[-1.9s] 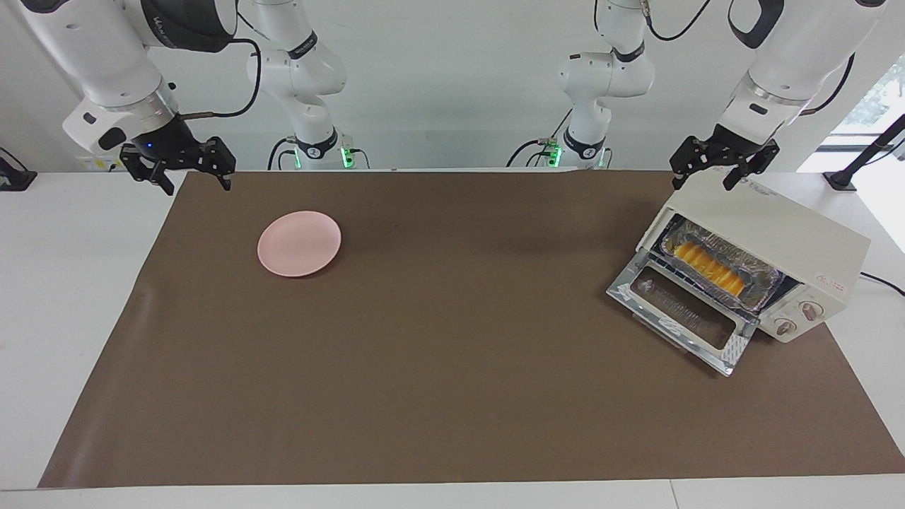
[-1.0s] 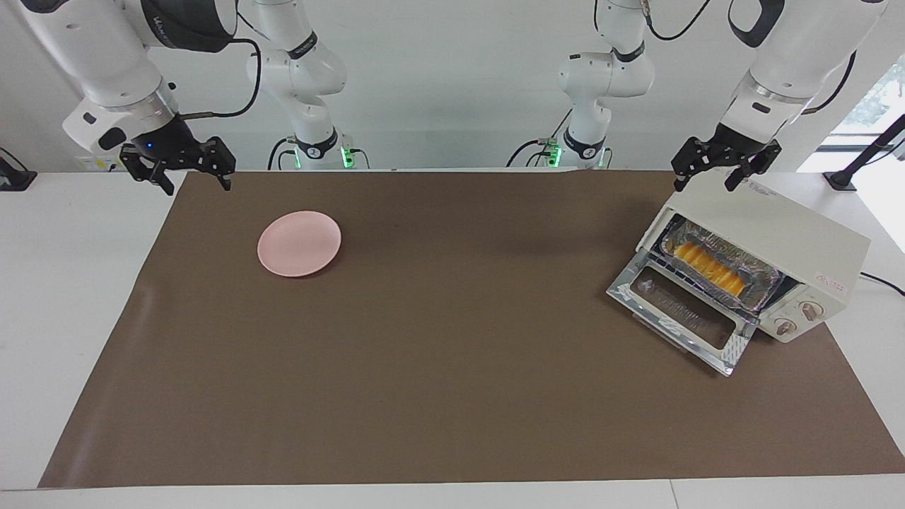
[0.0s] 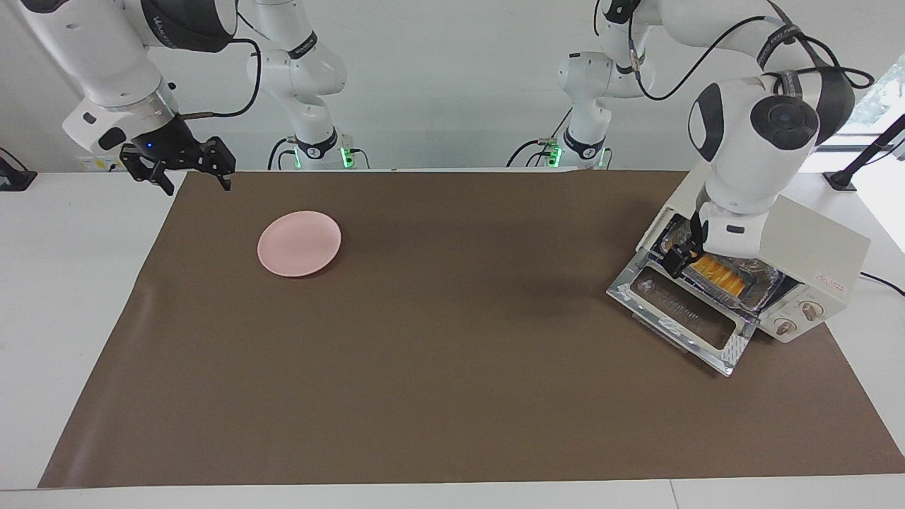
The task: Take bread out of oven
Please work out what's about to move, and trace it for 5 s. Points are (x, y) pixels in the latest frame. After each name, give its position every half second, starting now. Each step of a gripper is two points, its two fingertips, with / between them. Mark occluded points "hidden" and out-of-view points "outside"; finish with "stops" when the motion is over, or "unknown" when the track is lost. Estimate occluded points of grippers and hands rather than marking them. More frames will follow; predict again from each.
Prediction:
foil tray: (717, 264) (717, 264) (717, 264) (719, 268) (712, 278) (618, 301) (495, 283) (483, 298) stops
yellow ridged bread: (708, 267) (708, 267) (708, 267) (708, 272) (701, 281) (602, 304) (483, 286) (473, 303) stops
robot's left gripper: (677, 288)/(712, 264) (673, 299)/(704, 274) (674, 294)/(703, 269) (672, 298)/(698, 276) (683, 291)/(684, 290) (570, 303)/(571, 302) (454, 273)/(455, 274) (449, 296)/(450, 296) (492, 308)/(530, 299) (642, 215)/(687, 205) (684, 174)/(728, 168)
robot's right gripper: (173, 191)/(226, 186) (173, 191)/(226, 186) (173, 191)/(226, 186) (173, 191)/(226, 186) (172, 191)/(225, 186) (173, 188)/(225, 184) (166, 187)/(218, 183) (166, 187)/(218, 183) (178, 193)/(230, 190) (270, 229)/(318, 228) (348, 270)/(392, 271)

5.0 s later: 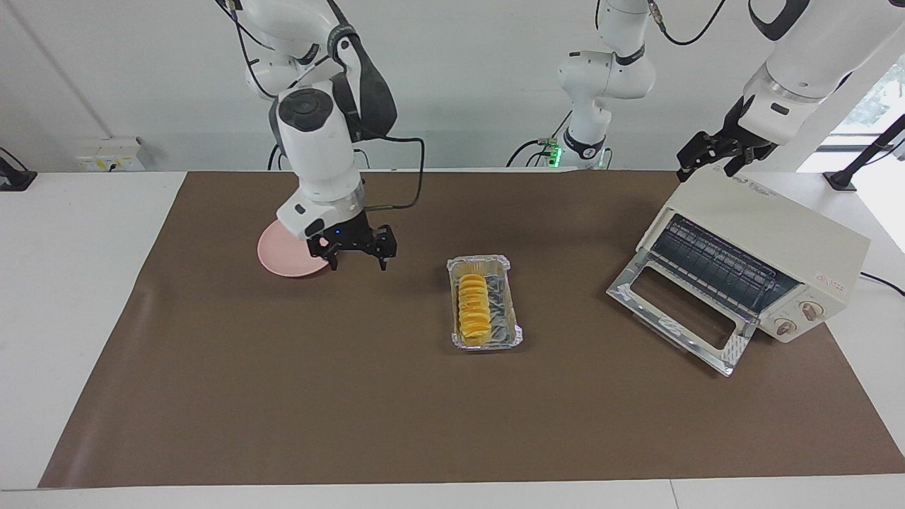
foil tray: (484, 303) (484, 303) (484, 303) (484, 303) (480, 304) (458, 313) (441, 320) (337, 345) (320, 355) (312, 359) (307, 360)
yellow ridged bread: (474, 308) (474, 308) (474, 308) (474, 308) (470, 310) (449, 317) (432, 323) (332, 348) (316, 359) (309, 363) (304, 365)
robot's left gripper: (683, 173)/(727, 168) (665, 177)/(710, 173) (654, 179)/(700, 177) (659, 180)/(705, 177) stops
robot's right gripper: (351, 271)/(395, 272) (413, 290)/(453, 296) (431, 305)/(470, 312) (429, 312)/(465, 318) (447, 317)/(454, 318) (448, 319)/(448, 319) (382, 336)/(383, 336) (298, 361)/(298, 361) (283, 372)/(284, 372) (282, 375)/(282, 375) (271, 375)/(284, 374)

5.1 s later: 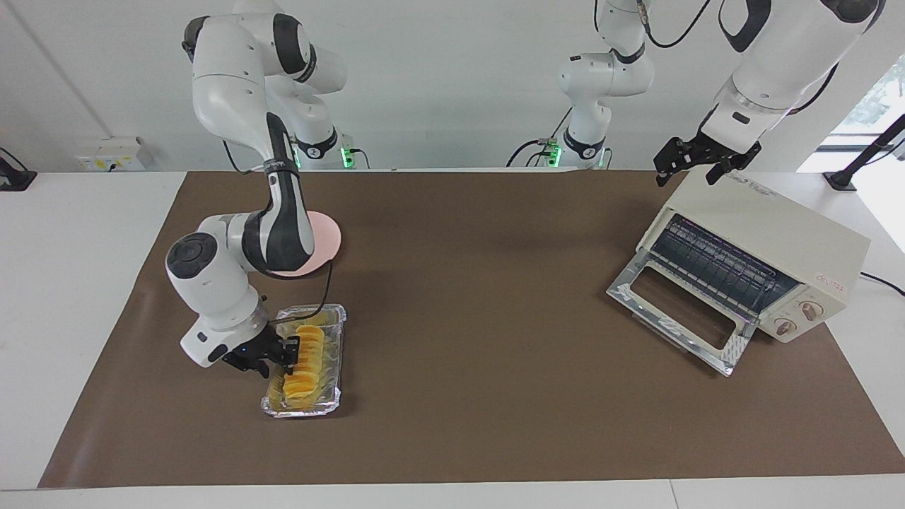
yellow ridged bread: (303, 365) (303, 365) (303, 365) (303, 365) (303, 365) (306, 366) (304, 364) (288, 334) (276, 302) (278, 251) (296, 251)
robot's right gripper: (268, 374)/(288, 371) (268, 354)/(313, 347) (277, 359)/(321, 353) (286, 361)/(329, 356) (289, 363)/(328, 358) (302, 365)/(310, 364) (299, 362)/(303, 361) (286, 335)/(290, 334) (266, 267)/(270, 267) (282, 246)/(286, 246) (298, 250)/(301, 249)

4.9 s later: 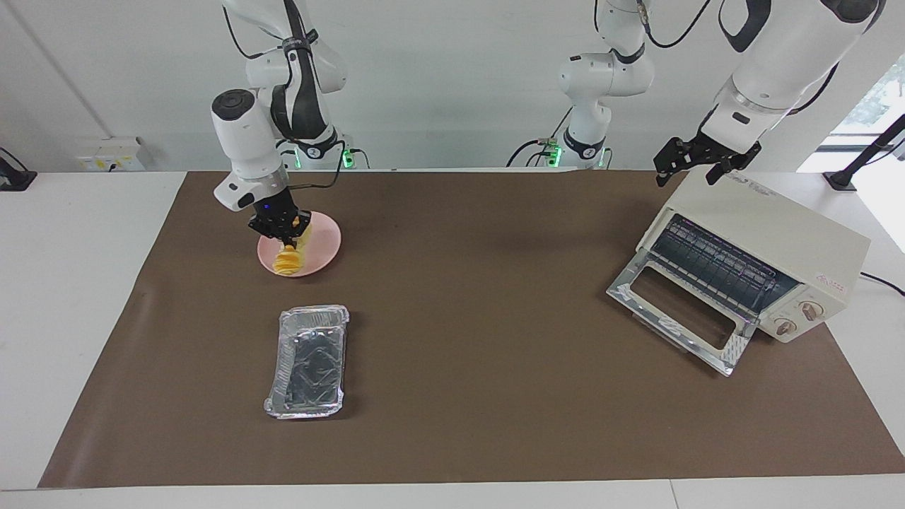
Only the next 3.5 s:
yellow ridged bread: (293, 250) (308, 253) stops
robot's right gripper: (293, 249)/(297, 248) (306, 252)/(309, 251) (298, 253)/(317, 251) (282, 246)/(321, 242) (225, 216)/(273, 213) (187, 177)/(239, 172) (176, 179)/(229, 175) (174, 181)/(227, 178)

